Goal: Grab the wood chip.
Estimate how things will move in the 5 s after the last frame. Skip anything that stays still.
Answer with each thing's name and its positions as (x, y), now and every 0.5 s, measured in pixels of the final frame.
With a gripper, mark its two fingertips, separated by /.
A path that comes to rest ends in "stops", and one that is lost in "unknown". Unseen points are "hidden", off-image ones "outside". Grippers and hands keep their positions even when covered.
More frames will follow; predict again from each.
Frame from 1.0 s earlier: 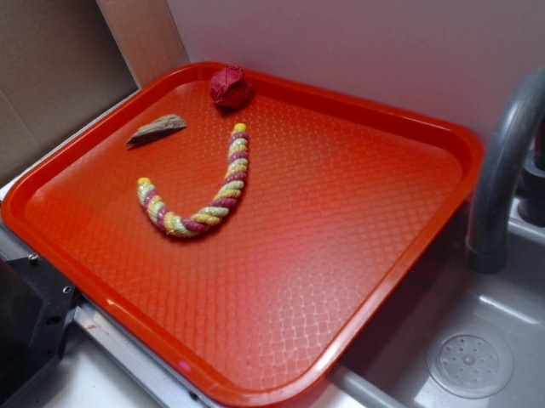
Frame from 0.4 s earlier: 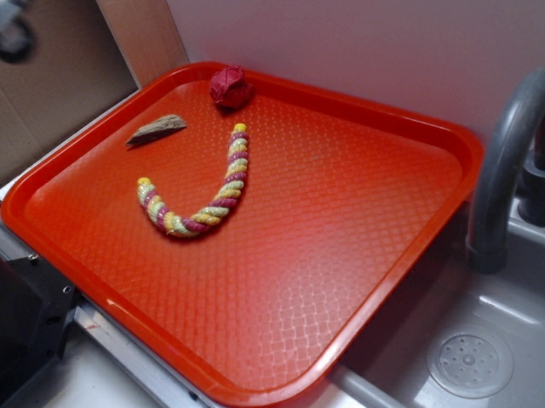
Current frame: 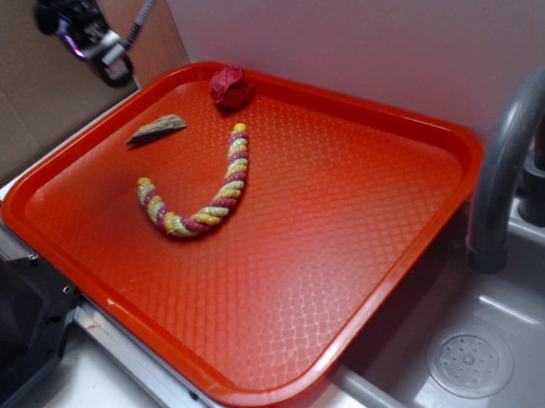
wood chip: (158, 129) (158, 129) (158, 129) (158, 131) (158, 131) (159, 131) (164, 127) (141, 163) (136, 171) stops
robot's right gripper: (104, 50)/(130, 70) (131, 85)/(150, 107) (158, 107)/(177, 131) (165, 109)/(187, 135) (171, 111)/(188, 130) (178, 116)/(190, 129) (181, 117)/(193, 130) (159, 115)/(172, 124) (157, 18)/(173, 21) (116, 12)/(140, 19) (103, 49)/(141, 66)

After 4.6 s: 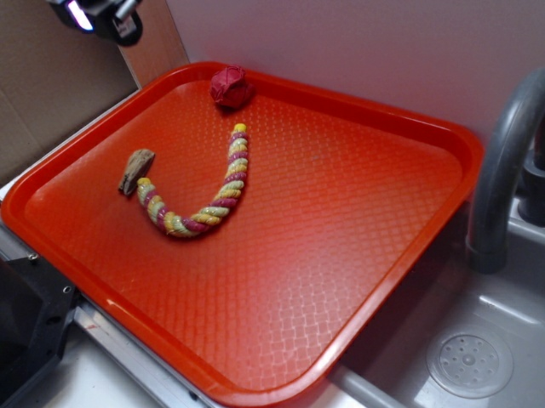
robot's right gripper: (110, 19)/(139, 28) (103, 57)/(141, 77) (92, 85)/(145, 81) (116, 120)/(173, 108) (115, 142)/(168, 132) (117, 145)/(168, 139) (108, 158)/(159, 156) (101, 169)/(151, 168) (123, 170)/(153, 170) (129, 170)/(158, 171) (128, 161)/(156, 163)

